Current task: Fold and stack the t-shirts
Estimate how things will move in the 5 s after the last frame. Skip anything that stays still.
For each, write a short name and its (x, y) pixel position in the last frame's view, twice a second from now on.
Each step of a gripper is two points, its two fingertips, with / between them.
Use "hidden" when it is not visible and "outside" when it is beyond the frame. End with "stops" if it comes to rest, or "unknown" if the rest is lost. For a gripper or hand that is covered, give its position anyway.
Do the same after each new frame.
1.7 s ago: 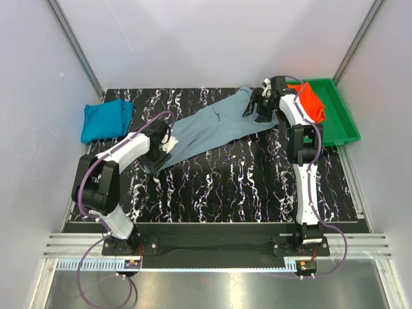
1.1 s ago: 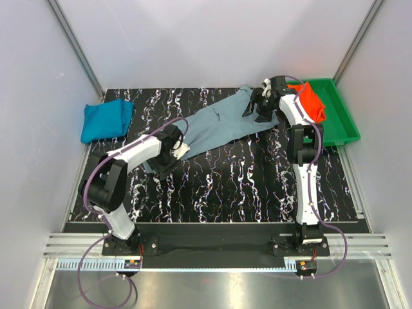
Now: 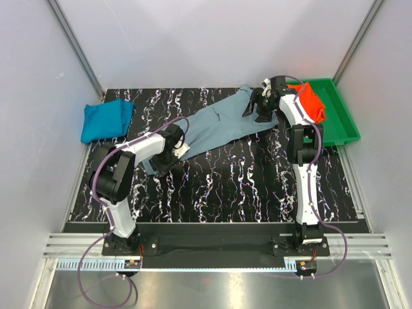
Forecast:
robot's left gripper: (156, 171)/(161, 176) (157, 172)/(157, 172) (155, 152)/(155, 152) (143, 142)/(154, 150) (148, 132)/(159, 140) (152, 132)/(163, 138) (140, 135)/(152, 140) (137, 140)/(146, 143) (138, 142)/(143, 144) (141, 146)/(141, 146) (145, 159)/(145, 159)
robot's right gripper: (243, 117)/(254, 122) (243, 117)/(254, 122) (243, 117)/(254, 122) (243, 117)/(254, 122) (248, 116)/(259, 121) (255, 114)/(267, 119) (267, 115)/(280, 121) (266, 123)/(277, 129) (269, 124)/(275, 127) (270, 120)/(271, 121) (269, 115)/(270, 115)

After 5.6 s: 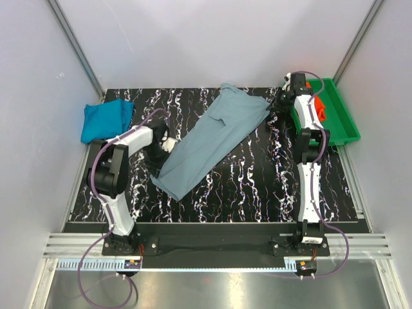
grey-blue t-shirt: (211, 138) (213, 143) (214, 144) (214, 144) (214, 144) (216, 146) (220, 149) stops
robot's left gripper: (157, 177)/(157, 177) (155, 180)/(167, 188) (156, 181)/(162, 183) (170, 169)/(170, 169) (175, 180)/(175, 180) (182, 186)/(182, 186) (197, 197)/(197, 197) (202, 199)/(202, 199) (191, 180)/(201, 191) (173, 172)/(185, 188) (174, 180)/(181, 197)
robot's right gripper: (268, 110)/(268, 110) (263, 104)/(272, 108) (262, 100)/(273, 106) (228, 117)/(236, 123) (235, 118)/(244, 124) (236, 114)/(246, 119) (231, 112)/(241, 116) (230, 112)/(240, 115) (242, 105)/(255, 105) (243, 172)/(253, 160) (245, 193)/(249, 179)

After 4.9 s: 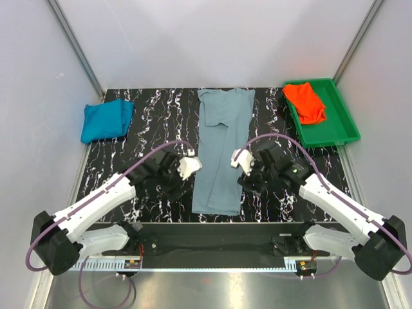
robot's left gripper: (173, 177)/(182, 194) (170, 192)/(173, 208) (178, 190)/(181, 205) (181, 188)/(184, 203) (181, 187)/(185, 202) (181, 187)/(185, 202) (182, 192)/(186, 210) (189, 198)/(190, 211) (199, 195)/(202, 208) (199, 196)/(204, 202) (197, 202)/(203, 205)
robot's right gripper: (246, 189)/(251, 175) (243, 212)/(242, 199) (239, 212)/(238, 199) (239, 218)/(237, 206) (240, 219)/(238, 211) (234, 213)/(233, 210) (237, 209)/(237, 209) (240, 208)/(240, 208) stops

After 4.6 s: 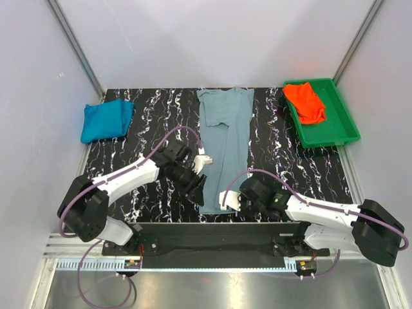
grey-blue t-shirt: (225, 148) (225, 148) (225, 148) (225, 148) (225, 148) (225, 148) (225, 148) (225, 147) (225, 142) (225, 133) (224, 129)
robot's left gripper: (199, 199)/(204, 205) (196, 203)/(202, 206) (191, 189)/(197, 197) (195, 194)/(200, 202) (200, 203)/(205, 207) (196, 211)/(203, 213) (199, 212)/(205, 212) (204, 207)/(204, 207) (202, 192)/(202, 192) (203, 177)/(203, 177) (201, 152)/(201, 152)
robot's right gripper: (241, 208)/(241, 208) (241, 207)/(241, 207) (241, 206)/(241, 206) (240, 205)/(240, 205) (240, 205)/(240, 205) (240, 204)/(240, 204) (240, 204)/(240, 204) (240, 204)/(240, 204) (239, 198)/(239, 198) (237, 166)/(237, 166) (240, 148)/(240, 148)

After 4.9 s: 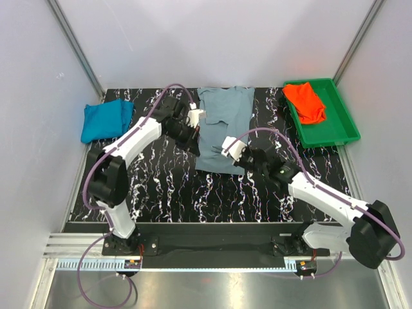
robot's left gripper: (200, 156)/(200, 156) (202, 139)/(202, 139) (204, 131)/(204, 131) (197, 122)/(207, 126) (193, 121)/(205, 124) (195, 151)/(206, 150) (196, 157)/(206, 155) (197, 159)/(205, 157) (200, 158)/(206, 157) (203, 159)/(203, 159) (202, 156)/(202, 156)
robot's right gripper: (240, 153)/(240, 153) (241, 131)/(241, 131) (238, 124)/(238, 124) (237, 120)/(238, 119) (236, 125)/(244, 118) (238, 144)/(247, 141) (241, 155)/(250, 154) (243, 159)/(249, 159) (244, 157)/(245, 157) (245, 156)/(245, 156) (249, 155)/(249, 155)

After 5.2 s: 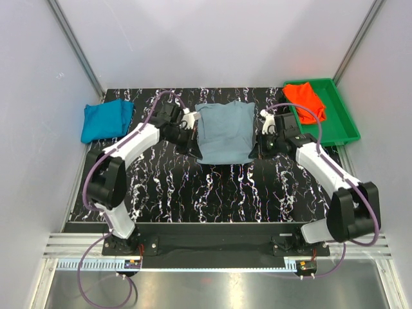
grey-blue t-shirt: (225, 133) (227, 135) (227, 131) (227, 128) (227, 126) (227, 126) (227, 126) (227, 125) (228, 124) stops
robot's left gripper: (202, 158)/(202, 158) (204, 150)/(204, 150) (207, 130)/(207, 130) (205, 116)/(205, 116) (200, 107)/(208, 108) (196, 105)/(208, 106) (202, 122)/(213, 118) (219, 133)/(229, 129) (221, 135)/(231, 131) (215, 123)/(228, 121) (179, 109)/(192, 103)
robot's right gripper: (250, 156)/(250, 156) (251, 153)/(251, 153) (250, 129)/(250, 129) (246, 116)/(246, 116) (245, 115)/(245, 115) (244, 104)/(255, 104) (233, 109)/(242, 111) (228, 115)/(237, 118) (229, 109)/(237, 112) (234, 103)/(244, 105) (235, 113)/(245, 115)

